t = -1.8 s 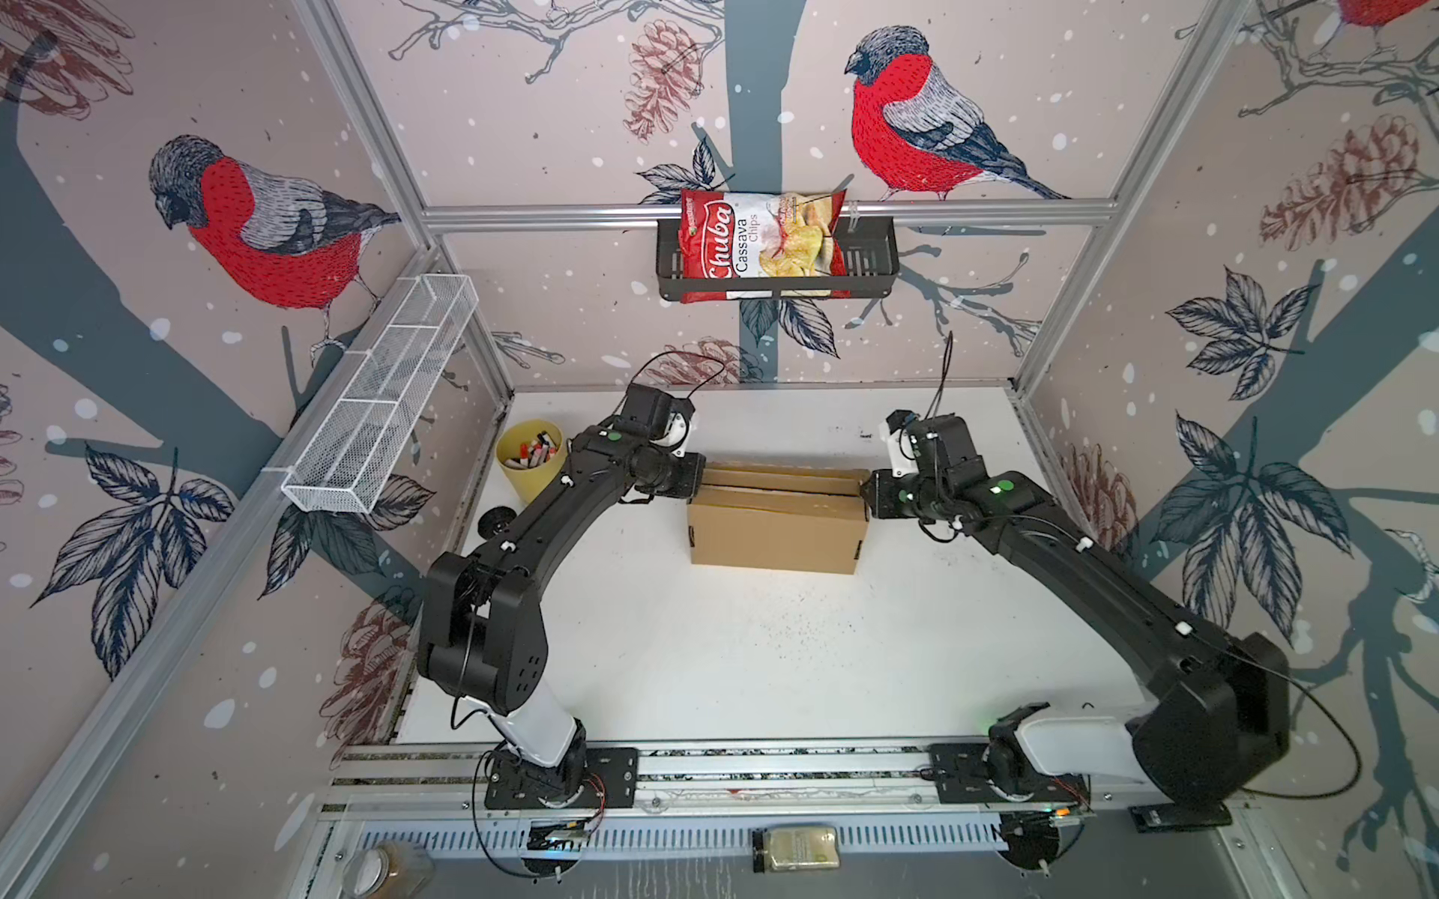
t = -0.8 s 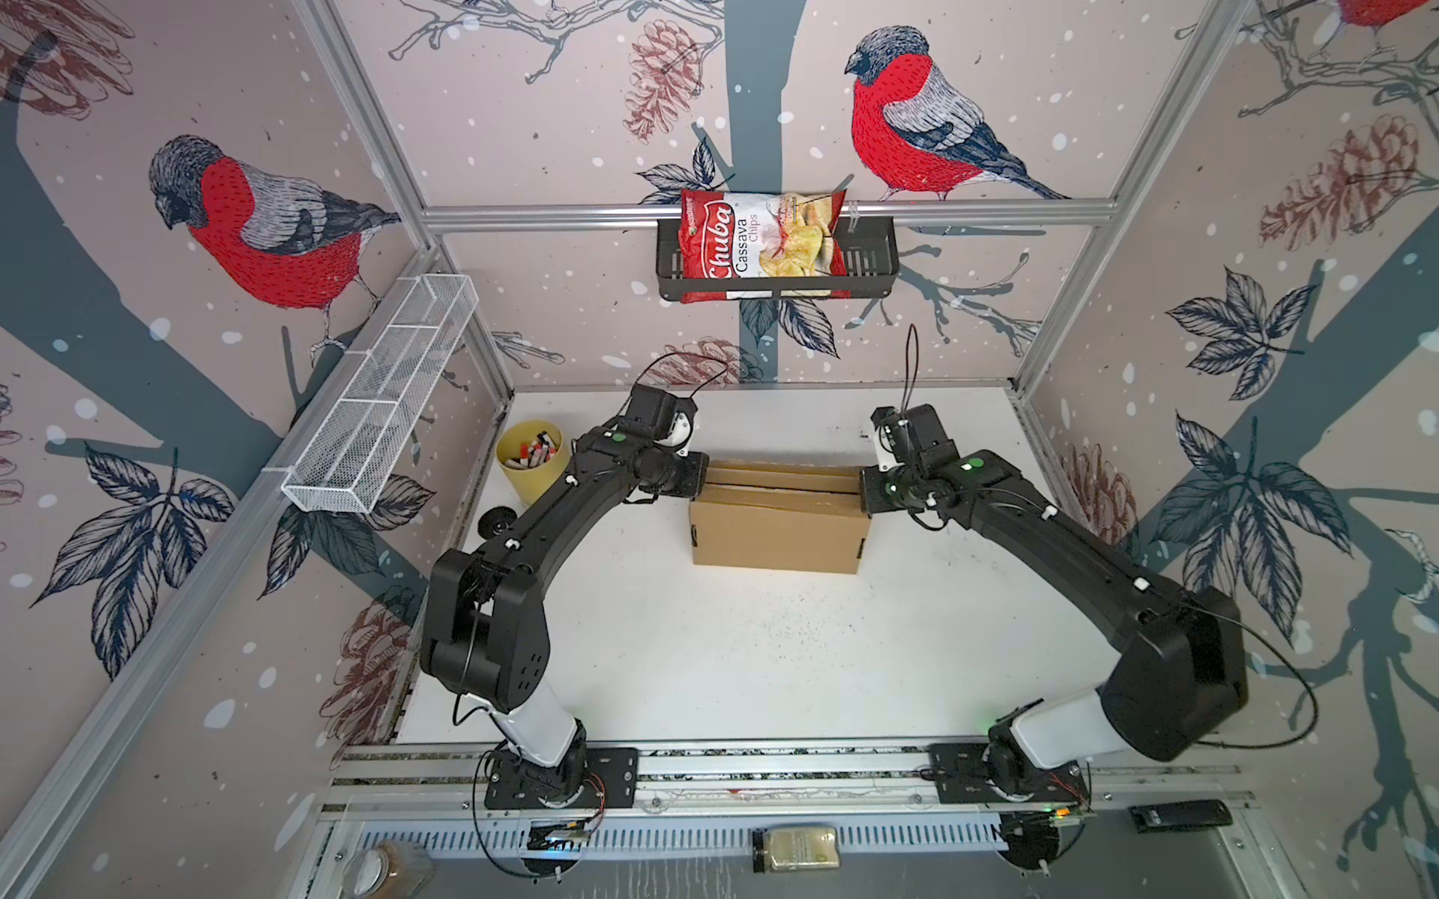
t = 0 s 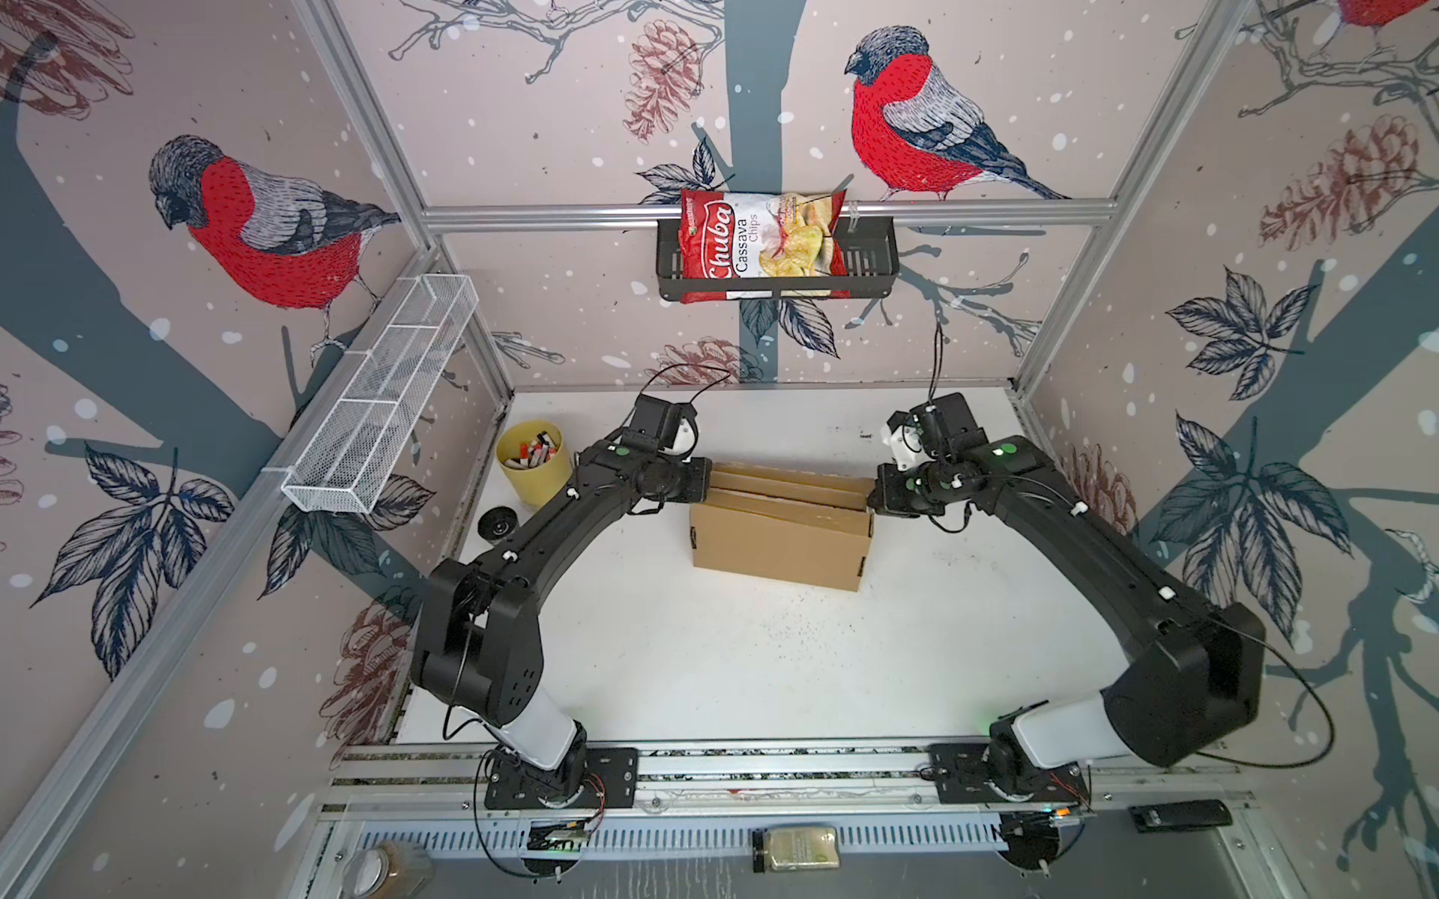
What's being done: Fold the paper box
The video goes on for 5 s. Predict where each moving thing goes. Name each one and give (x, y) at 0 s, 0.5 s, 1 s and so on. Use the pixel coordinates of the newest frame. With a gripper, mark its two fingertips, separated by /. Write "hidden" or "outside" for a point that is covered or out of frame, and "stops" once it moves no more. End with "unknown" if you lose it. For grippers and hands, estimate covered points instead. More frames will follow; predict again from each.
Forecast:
brown cardboard box: (782, 526) (781, 536) (779, 539) (782, 540) (801, 552) (824, 582) (828, 617) (832, 636) stops
robot's left gripper: (703, 491)/(704, 491) (704, 491)/(705, 491) (702, 492)/(703, 492) (695, 504)/(696, 504) (710, 525)/(723, 528) (697, 511)/(727, 522) (680, 491)/(717, 489) (701, 606)/(737, 589) (718, 583)/(748, 560) (703, 481)/(733, 460) (656, 480)/(701, 474)
robot's right gripper: (868, 502)/(869, 502) (866, 532)/(867, 532) (860, 533)/(867, 534) (858, 530)/(880, 535) (889, 476)/(910, 483) (898, 452)/(928, 455) (906, 457)/(950, 466) (875, 543)/(906, 561) (862, 549)/(889, 573) (864, 459)/(888, 486) (840, 501)/(878, 490)

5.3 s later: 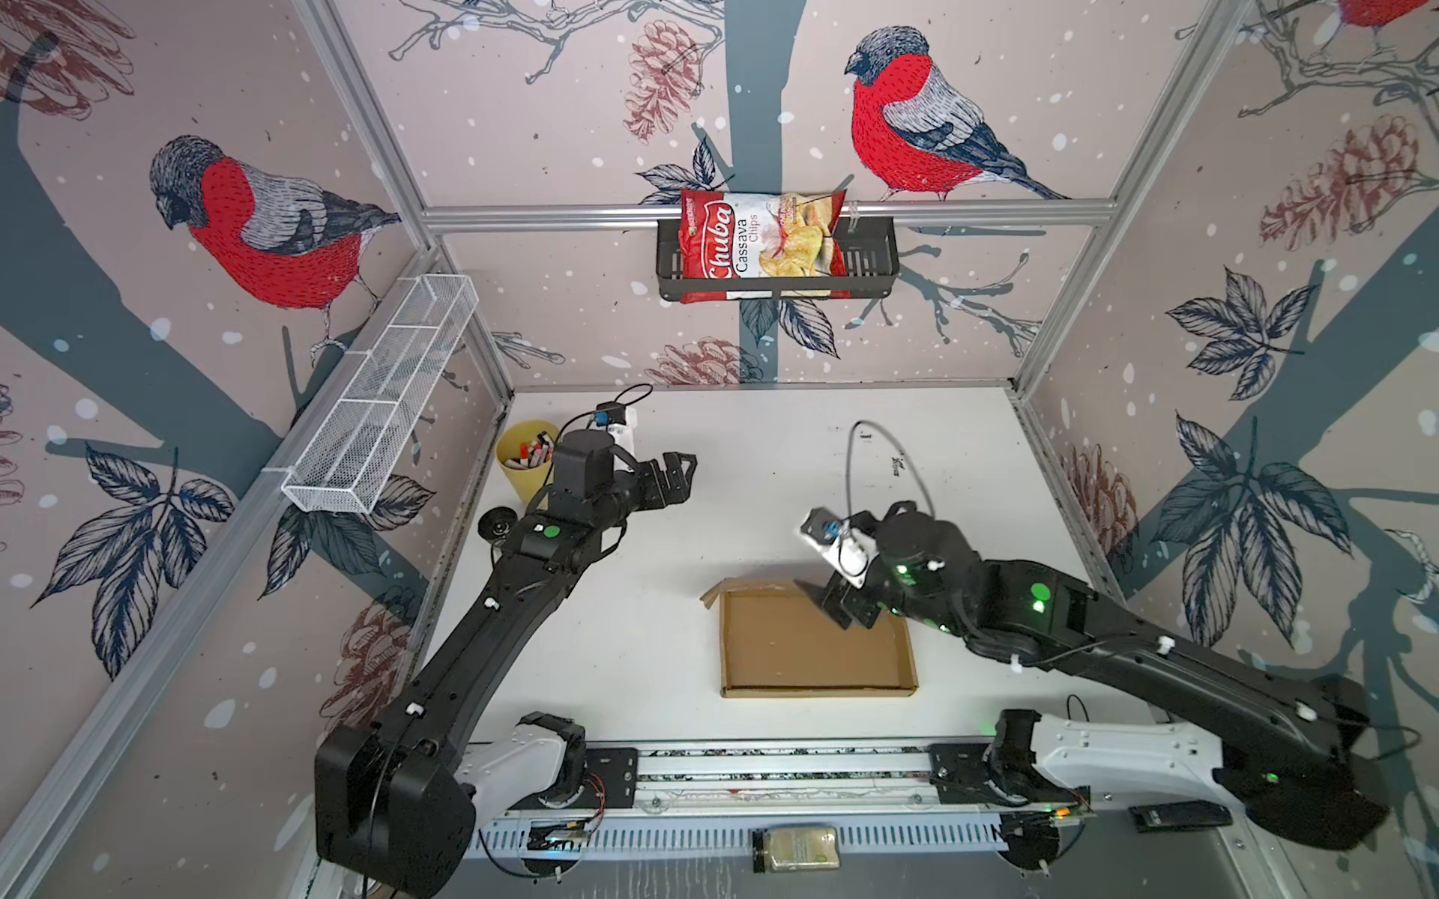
brown cardboard box: (821, 636) (817, 625) (802, 584) (796, 546) (796, 553) (794, 555) (792, 546) (788, 541) stops
robot's left gripper: (643, 465)/(692, 458) (634, 444)/(656, 442) (643, 436)/(671, 431) (657, 464)/(693, 443) (691, 494)/(719, 465) (699, 498)/(730, 472) (709, 502)/(741, 477) (702, 495)/(734, 469) (709, 496)/(739, 467) (701, 506)/(732, 482) (698, 512)/(730, 489)
robot's right gripper: (800, 578)/(831, 527) (806, 569)/(811, 551) (796, 493)/(796, 491) (809, 472)/(842, 421) (902, 459)/(940, 483) (870, 507)/(901, 539) (851, 506)/(876, 538) (846, 495)/(865, 527) (840, 487)/(857, 520) (838, 492)/(856, 523) (827, 485)/(843, 515)

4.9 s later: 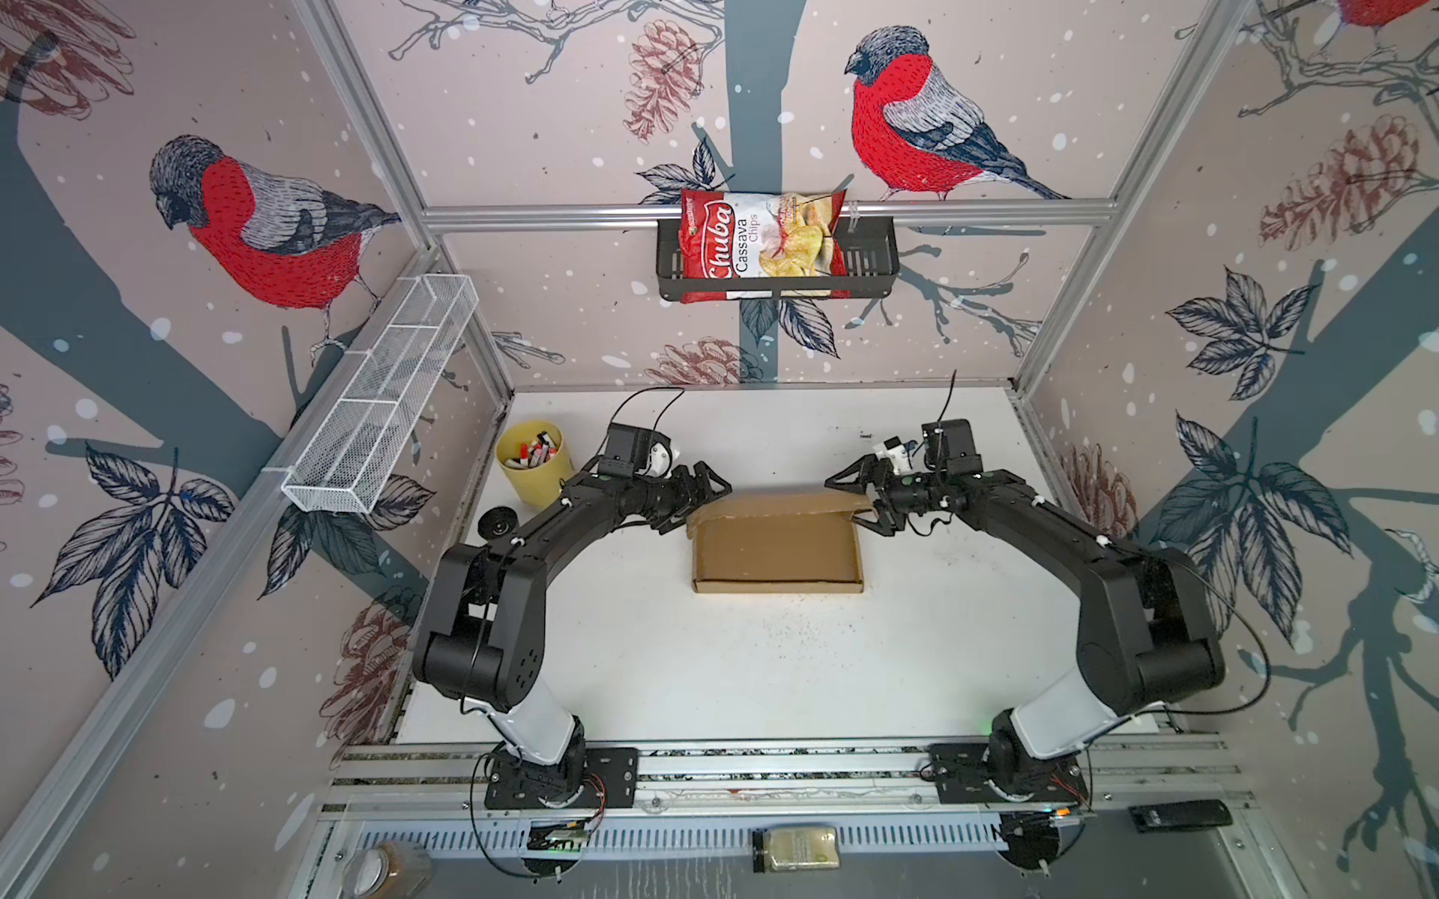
brown cardboard box: (778, 542) (779, 547) (780, 553) (782, 565) (784, 569) (787, 573) (785, 566) (794, 567) (792, 570) stops
robot's left gripper: (698, 512)/(730, 489) (691, 519)/(724, 501) (687, 525)/(720, 509) (691, 538)/(723, 525) (688, 546)/(719, 533) (693, 553)/(719, 545) (682, 537)/(715, 528) (716, 557)/(736, 551) (706, 563)/(726, 560) (684, 546)/(724, 543) (662, 524)/(704, 515)
robot's right gripper: (826, 484)/(842, 514) (837, 512)/(859, 537) (845, 490)/(875, 511) (839, 529)/(863, 543) (846, 543)/(881, 563) (843, 573)/(865, 587) (843, 559)/(866, 573) (847, 561)/(868, 574) (841, 568)/(870, 580) (844, 574)/(879, 584) (866, 553)/(906, 566)

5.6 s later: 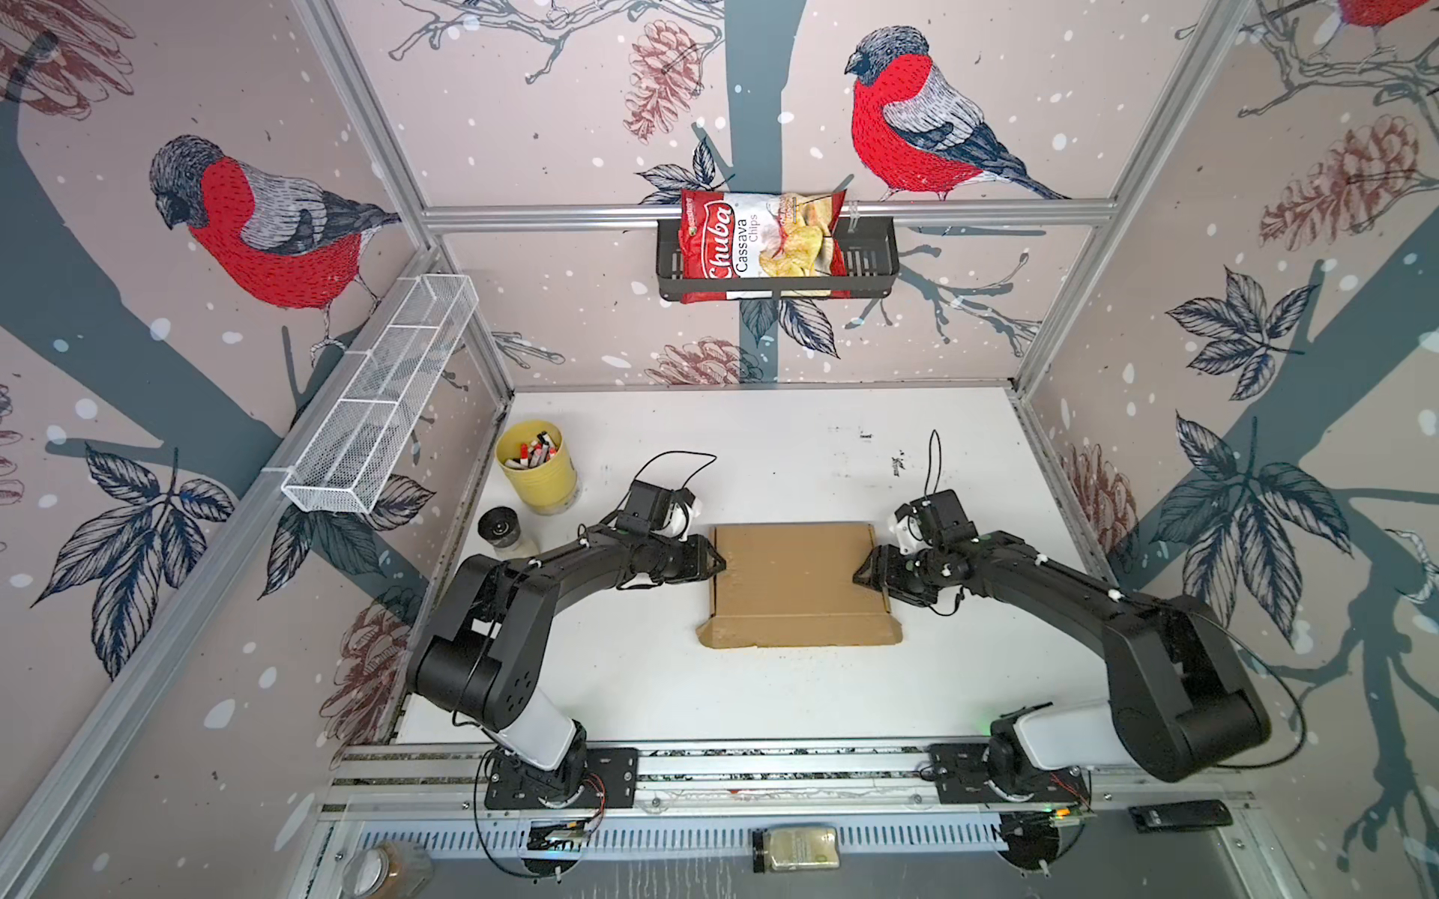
brown cardboard box: (798, 584) (797, 583) (789, 575) (786, 572) (780, 566) (774, 526) stops
robot's left gripper: (707, 568)/(722, 566) (699, 561)/(734, 553) (701, 565)/(716, 560) (702, 567)/(713, 562) (697, 559)/(710, 552) (614, 453)/(665, 448) (716, 523)/(745, 570) (726, 531)/(735, 575) (729, 527)/(744, 575) (730, 517)/(740, 563) (739, 522)/(744, 559)
robot's right gripper: (855, 580)/(883, 590) (874, 550)/(905, 571) (866, 568)/(895, 590) (853, 567)/(879, 590) (833, 563)/(844, 578) (834, 524)/(838, 540) (847, 511)/(849, 532) (843, 520)/(846, 542) stops

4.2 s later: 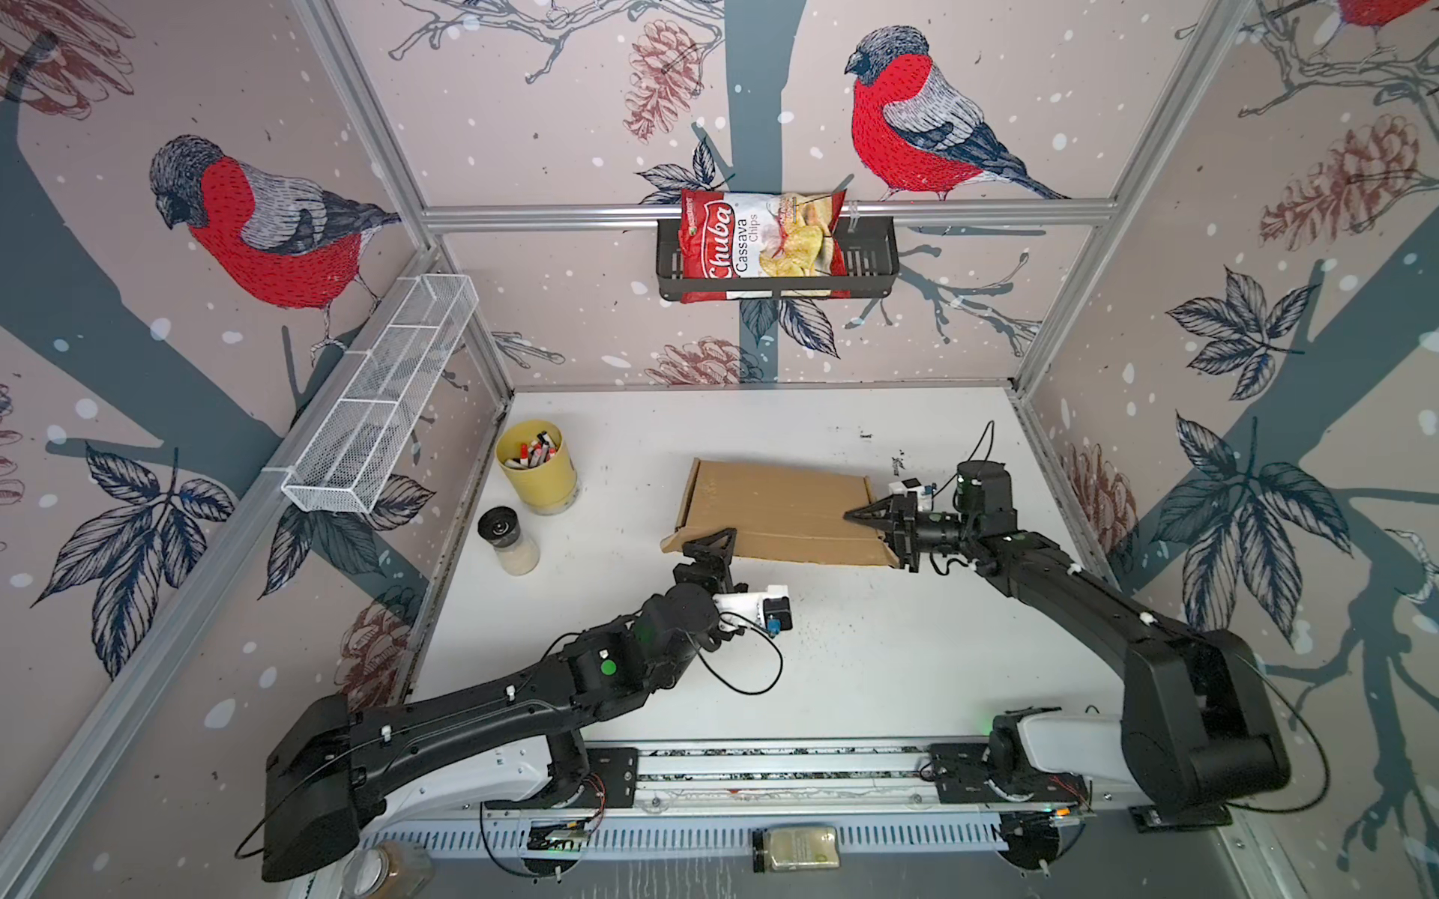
robot's left gripper: (731, 529)/(743, 580) (731, 519)/(739, 560) (743, 522)/(747, 554) (748, 516)/(752, 544) (746, 512)/(750, 539) (748, 514)/(752, 538) (746, 504)/(749, 526) (747, 505)/(751, 526) (754, 513)/(758, 533) (757, 508)/(762, 530) (753, 488)/(765, 527)
robot's right gripper: (846, 517)/(849, 539) (841, 523)/(845, 545) (837, 519)/(841, 541) (853, 488)/(857, 525) (915, 481)/(936, 493) (869, 495)/(888, 484) (869, 499)/(888, 486) (862, 498)/(868, 494) stops

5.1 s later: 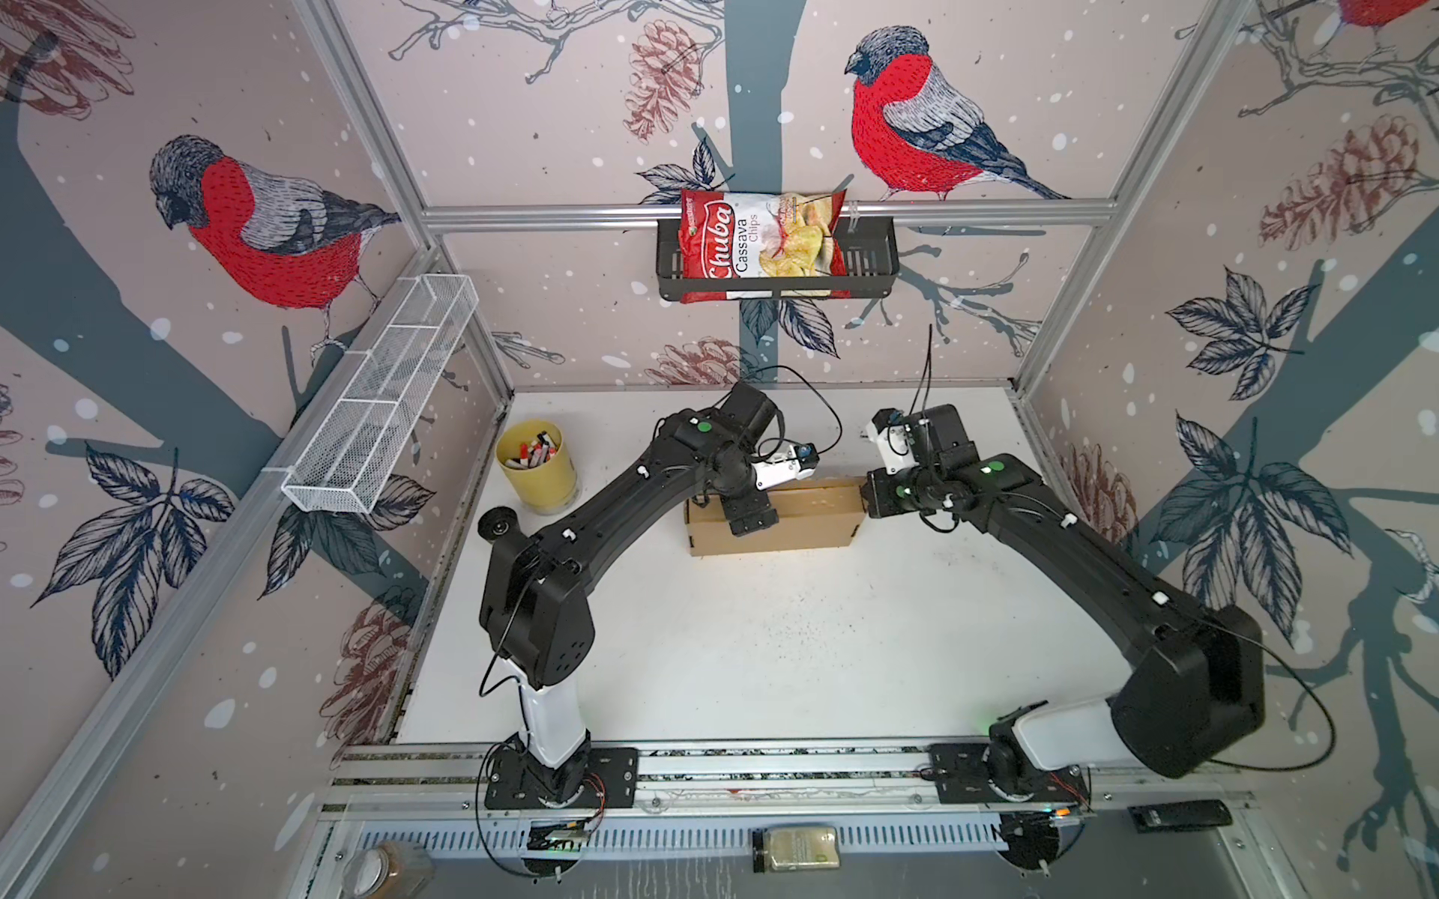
robot's left gripper: (750, 474)/(766, 524) (644, 448)/(684, 471) (640, 479)/(674, 491) (670, 484)/(688, 492) (682, 487)/(685, 488) (679, 489)/(693, 494) (679, 492)/(685, 494) stops

